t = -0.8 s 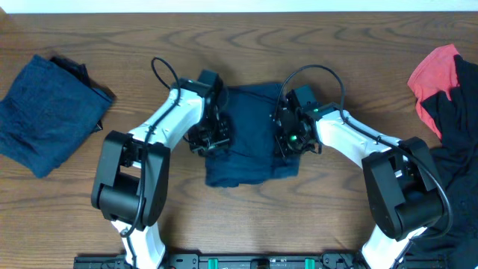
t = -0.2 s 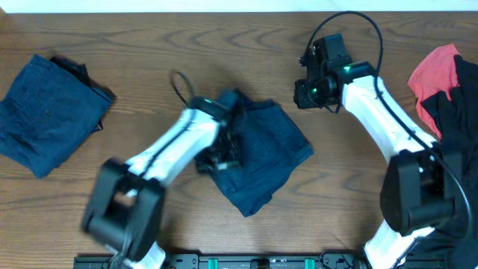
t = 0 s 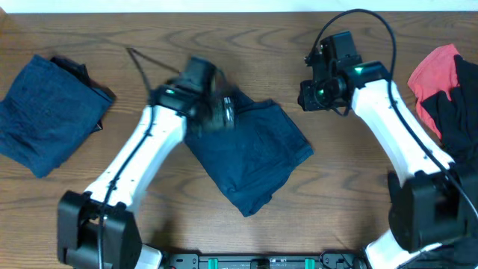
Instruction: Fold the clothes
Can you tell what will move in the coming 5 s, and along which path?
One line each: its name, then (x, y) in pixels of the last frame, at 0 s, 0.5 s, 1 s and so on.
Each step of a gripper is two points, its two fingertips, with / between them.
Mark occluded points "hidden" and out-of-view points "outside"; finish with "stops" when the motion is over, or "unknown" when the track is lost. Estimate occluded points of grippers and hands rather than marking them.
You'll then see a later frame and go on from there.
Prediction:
folded navy shorts: (249, 149) (249, 149) (251, 151) (222, 117) (167, 111) (112, 105) (68, 100) stops
robot's left gripper: (196, 122)/(231, 119) (203, 120)/(232, 129) (222, 132)/(224, 133) (186, 92)/(187, 92) (39, 81)/(40, 80) (2, 142)/(20, 109) (29, 98)/(52, 69) (124, 95)/(155, 80) (186, 133)/(221, 137) (161, 147)/(201, 155) (157, 155)/(197, 164)
robot's right gripper: (300, 101)/(311, 100) (303, 106)/(315, 105) (303, 108)/(316, 107) (312, 114)/(324, 113) (316, 114)/(328, 114) (316, 116)/(328, 116) (316, 116)/(328, 115) (311, 112)/(333, 111) (322, 105)/(358, 109) (340, 112)/(380, 115) (340, 165)/(380, 169)

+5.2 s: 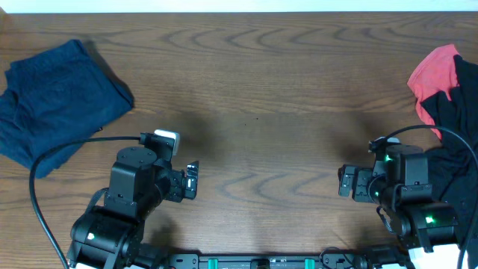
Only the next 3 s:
robot's left gripper: (157, 156)/(197, 164) (157, 156)/(197, 164) (157, 156)/(197, 164) (157, 156)/(197, 164) (157, 156)/(197, 164) (140, 155)/(180, 158) (131, 151)/(170, 150)
robot's right gripper: (340, 171)/(380, 175) (346, 149)/(387, 151) (344, 150)/(384, 147) (340, 152)/(380, 148) stops

